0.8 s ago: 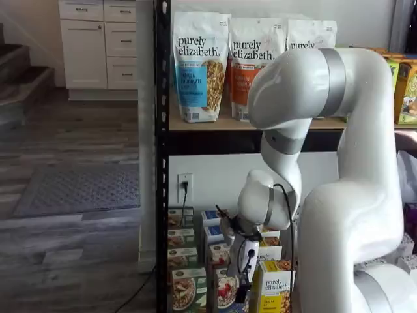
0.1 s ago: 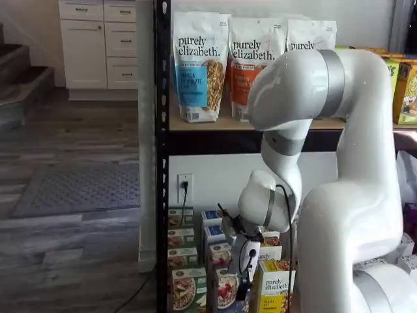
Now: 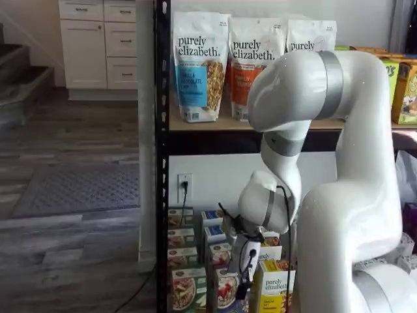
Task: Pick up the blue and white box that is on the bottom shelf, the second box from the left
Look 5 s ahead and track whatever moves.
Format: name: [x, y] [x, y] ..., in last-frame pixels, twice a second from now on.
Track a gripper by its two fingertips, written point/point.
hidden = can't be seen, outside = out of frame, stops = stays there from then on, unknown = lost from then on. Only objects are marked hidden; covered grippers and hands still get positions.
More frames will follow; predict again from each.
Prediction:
robot gripper: [240, 299]/[238, 287] [240, 296]/[238, 284] [238, 291]/[235, 279] [237, 286]/[234, 275] [236, 285]/[233, 275] [235, 288]/[232, 278] [233, 292]/[231, 282] [233, 294]/[231, 284] [233, 295]/[231, 286] [233, 296]/[231, 288] [232, 297]/[231, 290]

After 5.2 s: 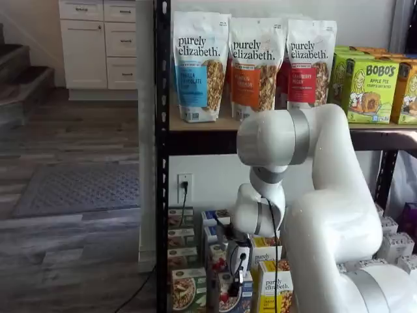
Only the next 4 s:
blue and white cereal box: [233, 303] [233, 303] [234, 303] [237, 303] [242, 305] [250, 306] [260, 307] [268, 305] [272, 304]
robot gripper: [232, 297]/[231, 291] [232, 297]/[231, 291] [232, 297]/[231, 291] [234, 297]/[233, 291] [239, 298]/[238, 292] [247, 300]/[245, 294] [257, 300]/[255, 294] [266, 297]/[264, 291] [270, 296]/[268, 290]

